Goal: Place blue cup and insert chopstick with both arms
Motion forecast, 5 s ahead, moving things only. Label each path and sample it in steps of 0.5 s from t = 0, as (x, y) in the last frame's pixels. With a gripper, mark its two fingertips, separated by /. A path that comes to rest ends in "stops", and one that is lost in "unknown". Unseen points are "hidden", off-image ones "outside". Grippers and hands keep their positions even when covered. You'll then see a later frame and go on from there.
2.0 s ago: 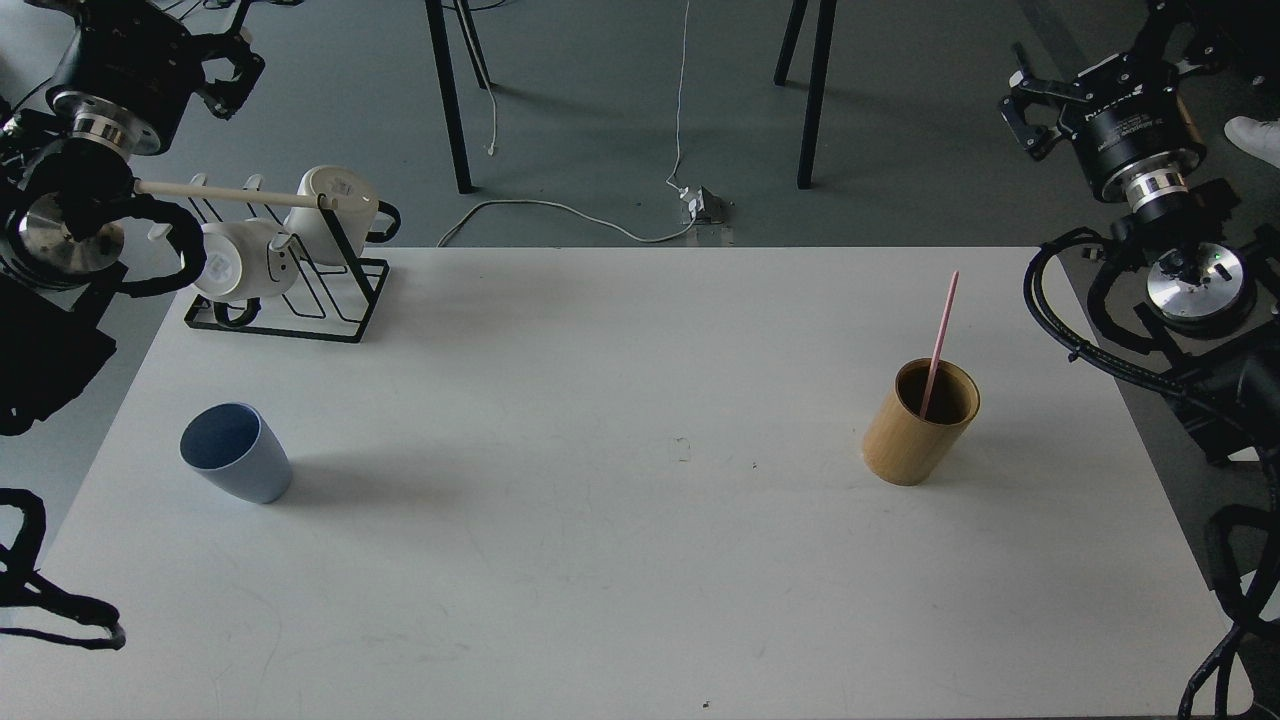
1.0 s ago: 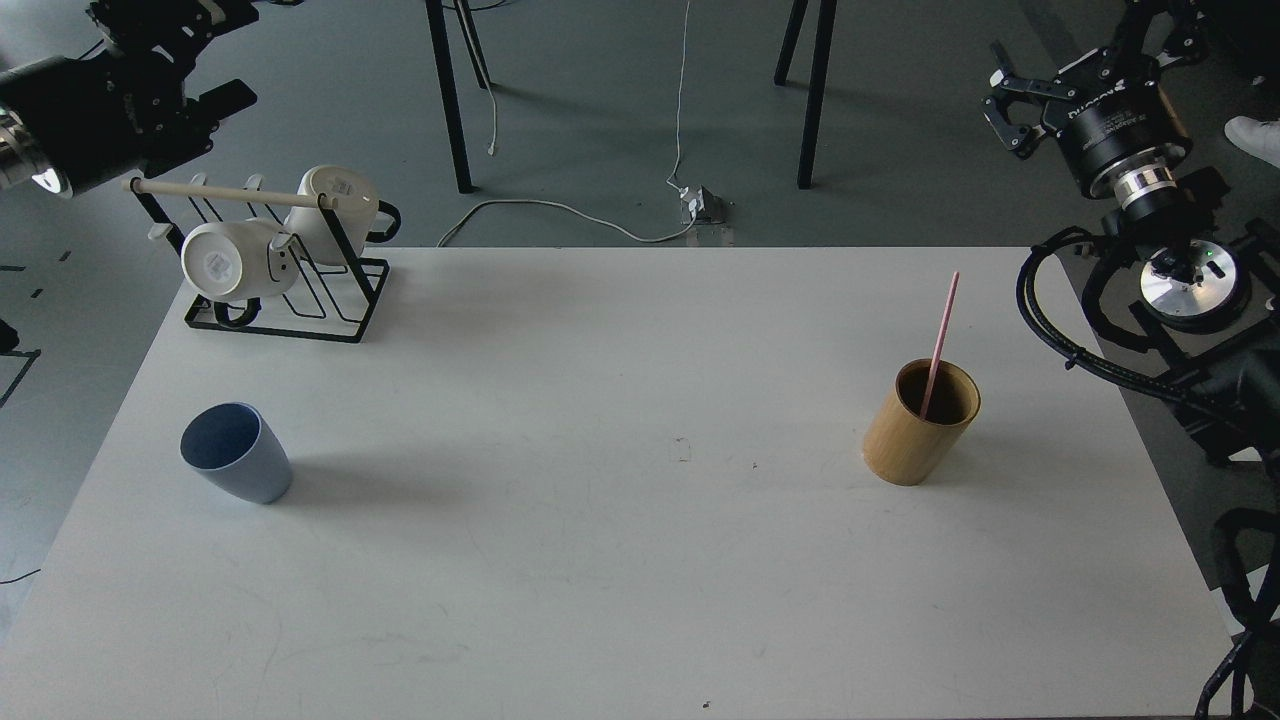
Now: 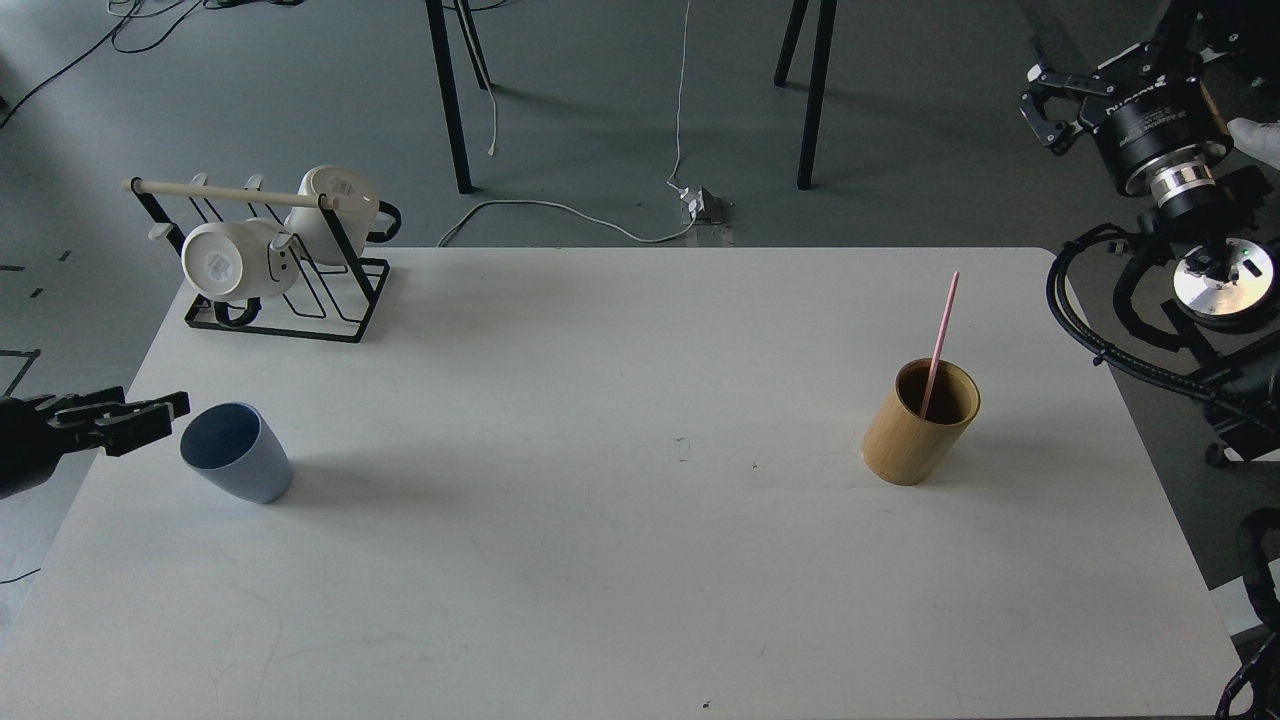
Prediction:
blue cup: (236, 452) (239, 452) (257, 433) (299, 385) (406, 366) (510, 404) (615, 442) (652, 456) stops
robot's left gripper: (174, 407)/(112, 400) (200, 425)/(156, 419) (191, 433)/(187, 432) (231, 378)/(228, 377) (472, 304)/(469, 301) (624, 390)/(623, 386) (645, 420)/(638, 407) (670, 397)/(643, 361) (668, 147)/(622, 191) outside/(432, 66) (256, 53)/(353, 115)
robot's right gripper: outside/(1041, 34) outside/(1040, 28) outside/(1043, 30) outside outside outside outside outside outside/(1105, 18) (1110, 47)/(1124, 121) (1015, 178)/(1067, 209)

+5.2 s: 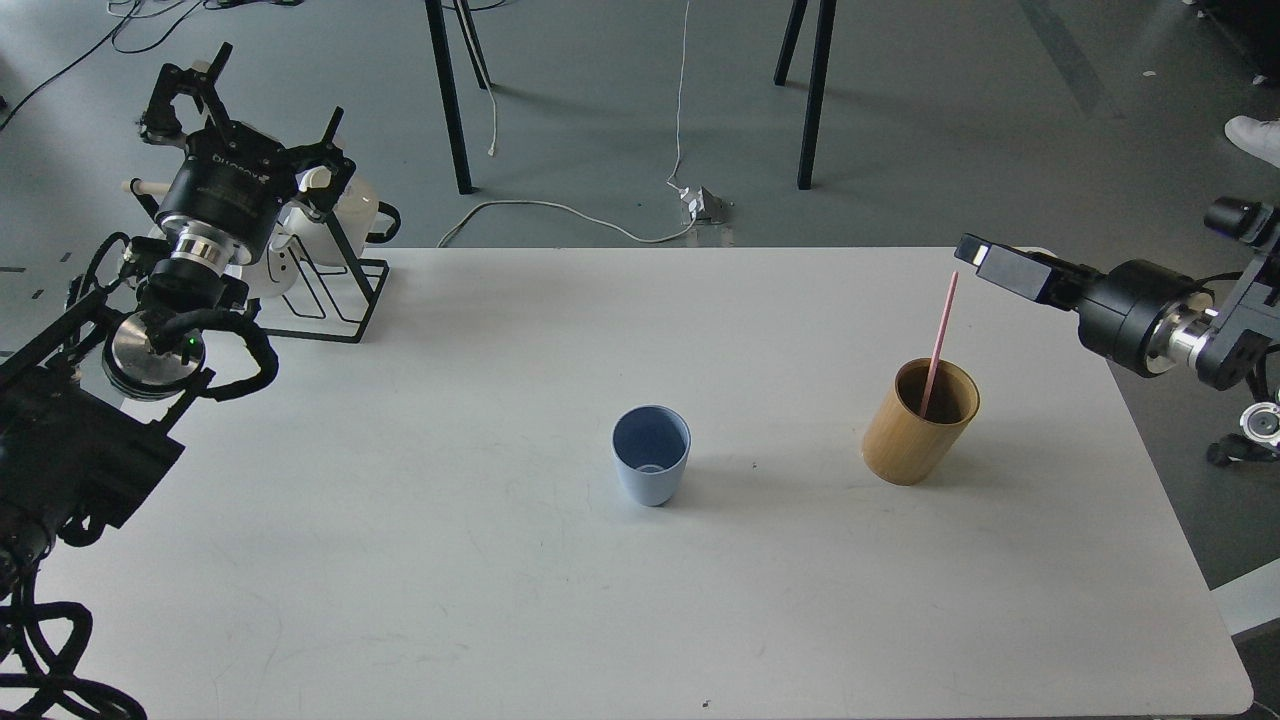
pink chopstick: (934, 368) (928, 368) (925, 365) (969, 272) (880, 196) (705, 247) (652, 331) (659, 368) (654, 395) stops
robot's left gripper: (257, 56)/(354, 117) (247, 52)/(344, 113) (242, 60)/(338, 120) (234, 48)/(332, 109) (225, 34)/(324, 96) stops
robot's right gripper: (963, 243)/(1020, 257) (907, 310)/(929, 310) (923, 319)/(926, 319) (966, 282)/(968, 281) (942, 69)/(944, 69) (660, 194)/(661, 193) (644, 291)/(645, 291) (652, 312)/(660, 309) (629, 280)/(691, 272) outside/(838, 5) outside/(985, 13)

